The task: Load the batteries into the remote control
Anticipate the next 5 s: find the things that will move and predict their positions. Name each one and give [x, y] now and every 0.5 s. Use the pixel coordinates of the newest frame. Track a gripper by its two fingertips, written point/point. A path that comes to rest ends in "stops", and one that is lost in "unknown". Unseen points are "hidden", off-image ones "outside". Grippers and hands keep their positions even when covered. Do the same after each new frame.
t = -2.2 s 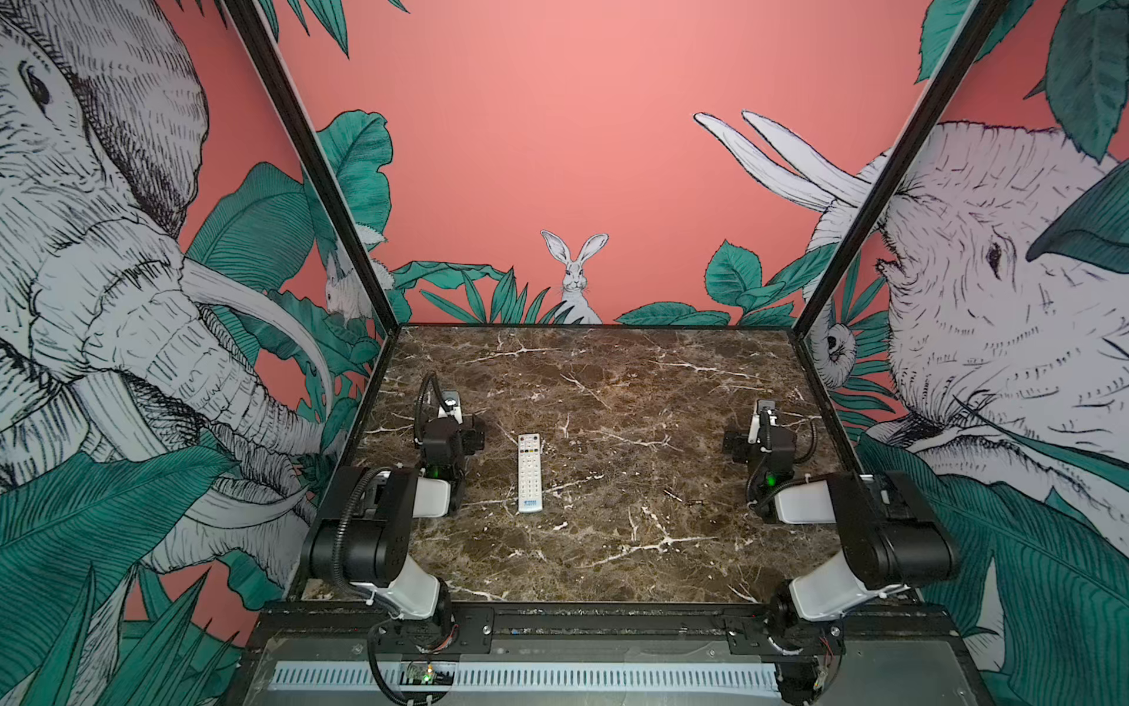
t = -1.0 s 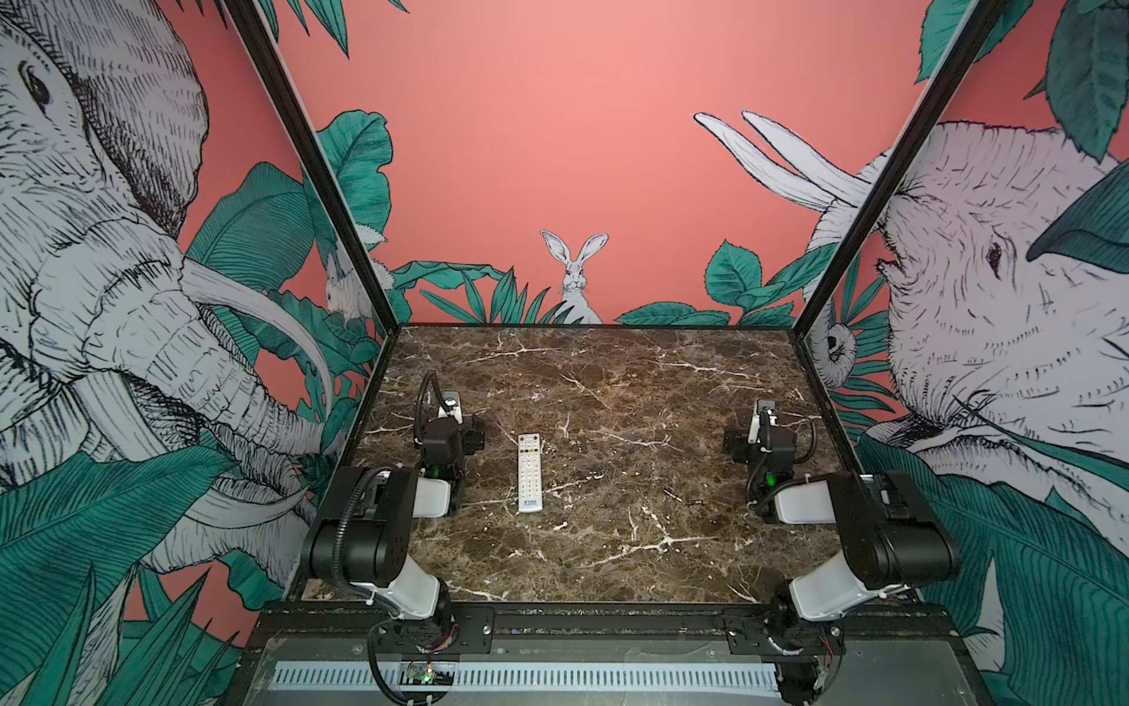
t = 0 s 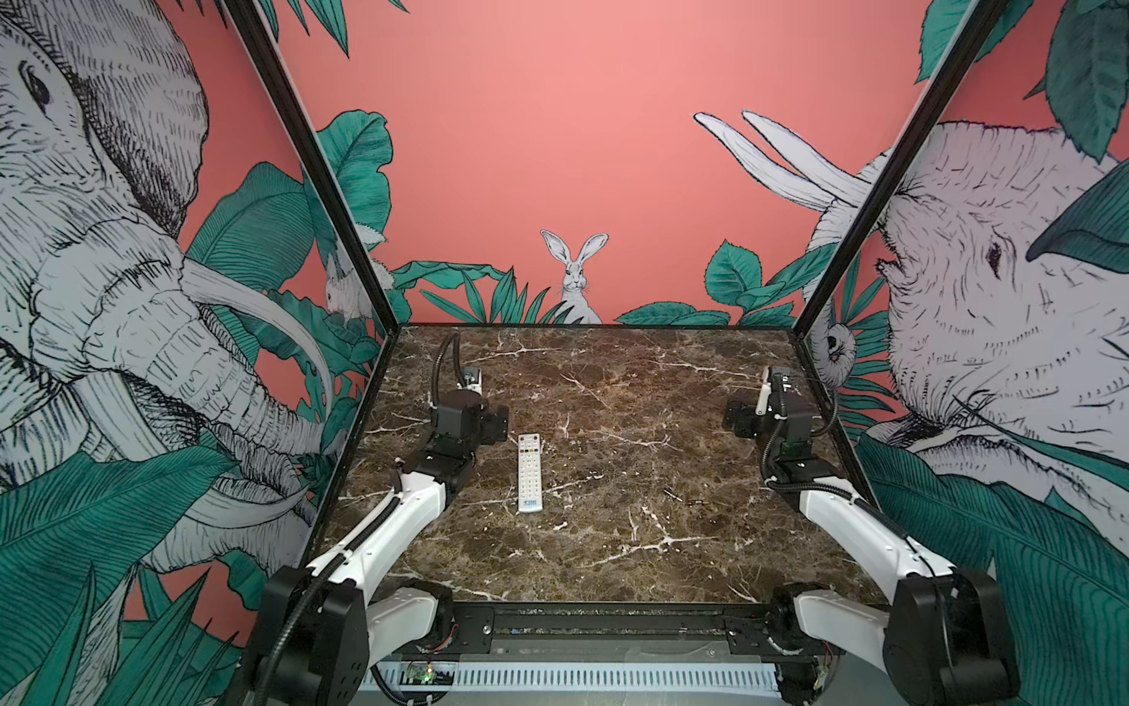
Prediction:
white remote control: [529, 473] [529, 473] [529, 473] [530, 473] [530, 473] [531, 473] [533, 469] [542, 459] [555, 443] [572, 432] [585, 422]
robot's left gripper: [452, 405]/[497, 406] [498, 435]/[540, 435] [509, 444]/[550, 445] [510, 453]/[547, 453] [517, 457]/[548, 457] [522, 457]/[546, 456] [525, 452]/[546, 451] [535, 443]/[555, 442] [552, 421]/[570, 421] [570, 409]/[586, 411] [584, 395]/[597, 399]
robot's right gripper: [730, 396]/[775, 403] [683, 421]/[723, 420] [665, 440]/[703, 435] [661, 442]/[698, 436] [660, 443]/[696, 437] [660, 443]/[696, 436] [659, 437]/[695, 430] [652, 437]/[685, 429] [634, 435]/[656, 424] [619, 440]/[625, 424] [605, 443]/[604, 426]

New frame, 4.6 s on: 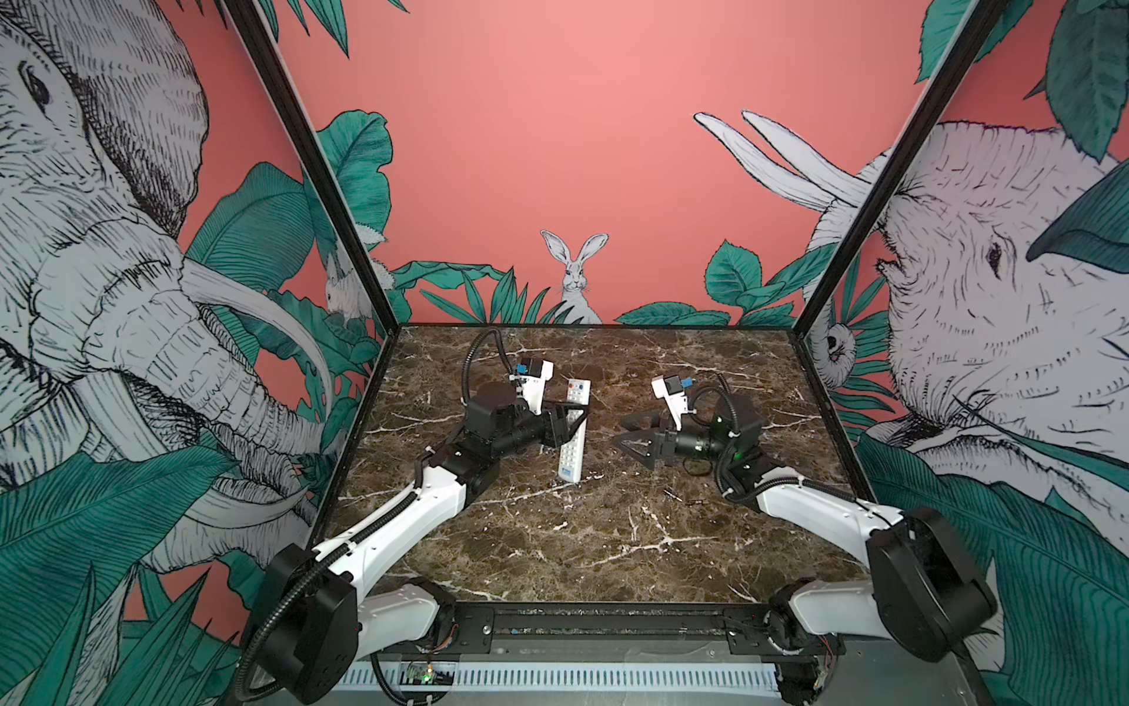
white remote control: [575, 431] [587, 420] [595, 415] [597, 415] [599, 415] [603, 417] stops
robot's left gripper: [574, 406]/[589, 409] [588, 392]/[599, 397] [597, 386]/[606, 391] [601, 384]/[609, 390] [602, 384]/[609, 390] [581, 381]/[604, 391] [570, 385]/[597, 391] [590, 388]/[613, 392] [599, 392]/[617, 394] stops
robot's right gripper: [615, 441]/[620, 425] [603, 445]/[602, 427] [596, 451]/[589, 430] [594, 453]/[586, 436] [593, 450]/[588, 439] [595, 448]/[597, 436] [605, 454]/[617, 443] stops

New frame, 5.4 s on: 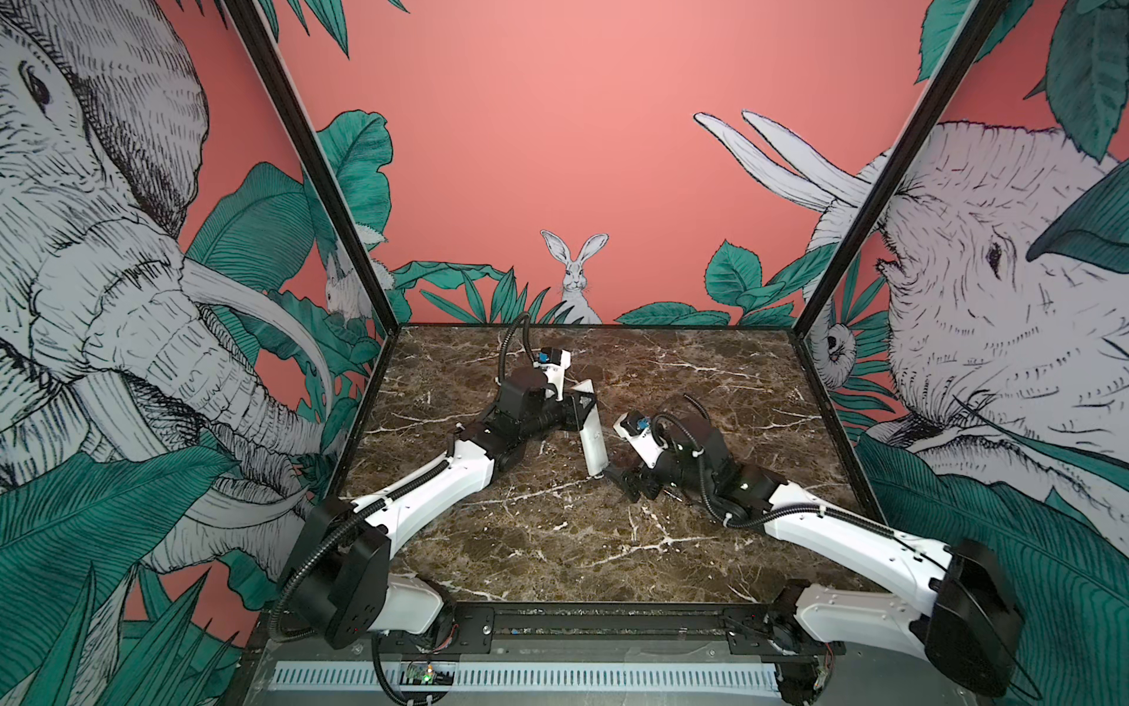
white remote control: [589, 429] [591, 443] [594, 454] [595, 459] [595, 462] [595, 462] [593, 462] [591, 464] [589, 467] stops
small white battery cover: [596, 454] [595, 469] [596, 483] [596, 489] [596, 493] [596, 495] [593, 496] [592, 497] [590, 499] stops
robot's left gripper: [590, 397]/[596, 397] [596, 411]/[600, 412] [602, 422]/[606, 422] [603, 427]/[606, 427] [601, 430]/[605, 430] [601, 429]/[605, 430] [600, 431]/[604, 431] [599, 431]/[603, 431] [597, 435]/[601, 435] stops
robot's right gripper: [604, 472]/[628, 440] [611, 501]/[623, 451] [599, 516]/[603, 464] [598, 516]/[601, 467] [596, 519]/[599, 471] [594, 522]/[596, 474] [592, 521]/[593, 474] [590, 514]/[592, 475] [589, 514]/[590, 480] [589, 510]/[589, 487] [588, 509]/[588, 489]

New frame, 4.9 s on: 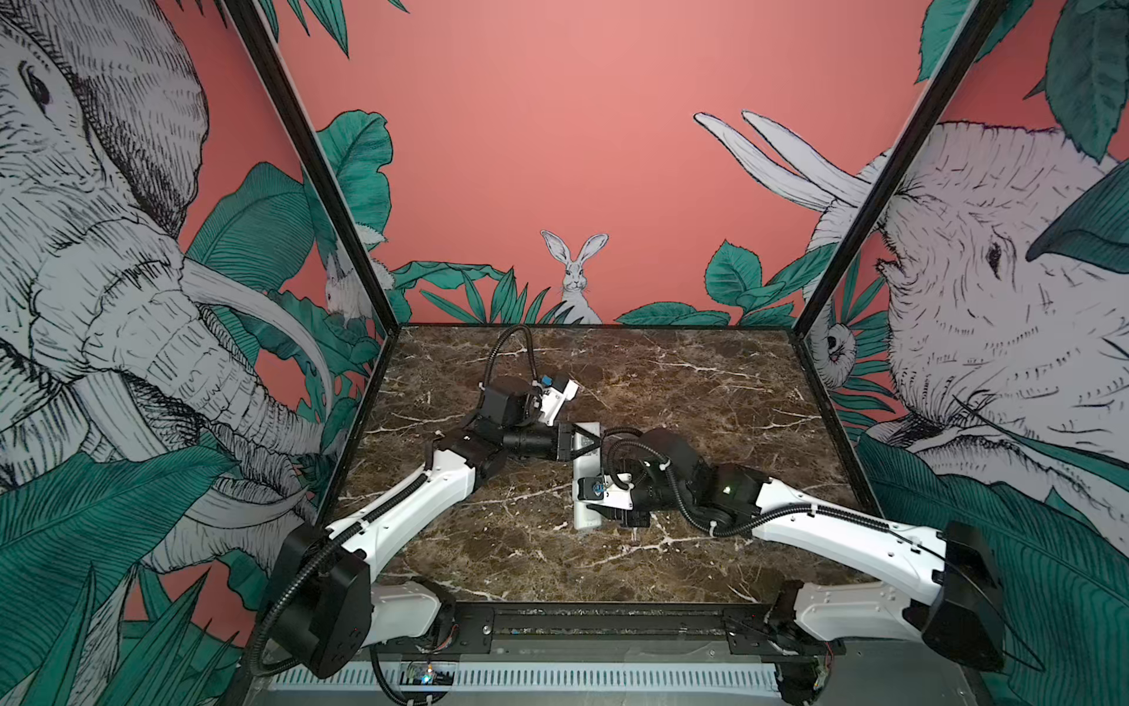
small white battery cover: [587, 507] [587, 508] [586, 508] [586, 507] [587, 505] [584, 492] stops
robot's left gripper: [595, 441]/[599, 441] [595, 441]/[599, 442] [594, 443]/[599, 443] [594, 442]/[599, 442] [595, 440]/[599, 440] [582, 431]/[587, 431] stops
robot's right gripper: [588, 509]/[588, 489] [588, 507]/[588, 491] [589, 508]/[589, 491] [589, 513]/[589, 489] [590, 519]/[590, 483] [591, 476]/[607, 445] [586, 467]/[608, 453] [578, 473]/[597, 463] [576, 472]/[590, 465] stops

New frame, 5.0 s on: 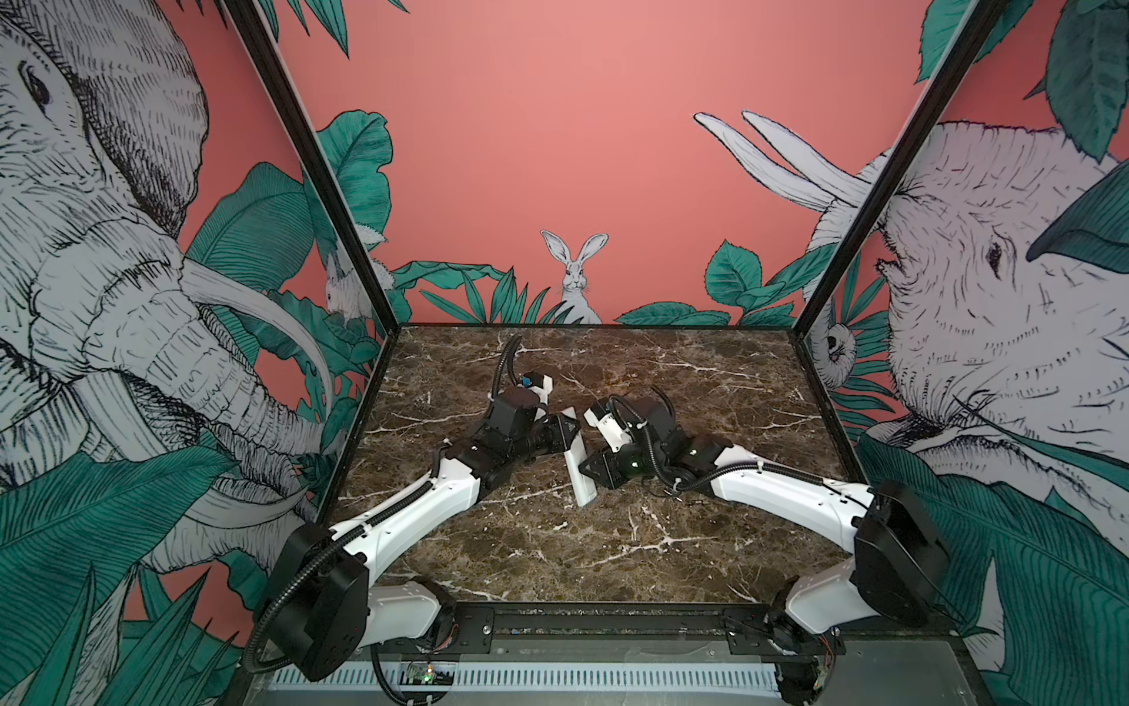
small white battery cover: [584, 485] [586, 485] [588, 485] [590, 485] [591, 485] [591, 485] [591, 485] [593, 485] [594, 482] [610, 475] [618, 481]
robot's right gripper: [579, 469]/[587, 466] [582, 470]/[588, 466] [581, 467]/[589, 462] [579, 472]/[595, 462] [583, 469]/[594, 463] [585, 469]/[592, 465] [586, 468]/[592, 464] [588, 468]/[595, 464] [589, 465]/[595, 461] [605, 457]/[612, 454] [610, 463]/[618, 460]

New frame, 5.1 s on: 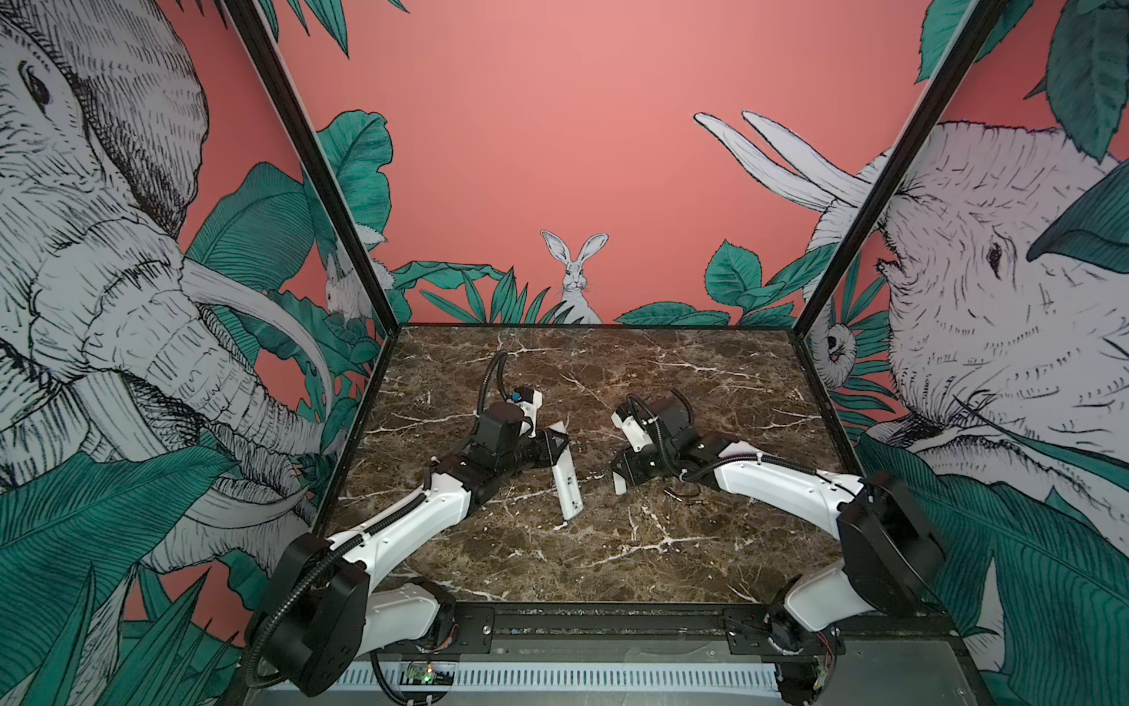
robot's right gripper: [612, 466]/[620, 463] [618, 472]/[626, 470] [620, 471]/[628, 468] [621, 474]/[631, 472] [621, 475]/[634, 472] [651, 472]/[667, 465] [671, 483]/[687, 477] [692, 488]/[713, 492] [697, 495]/[718, 510] stops

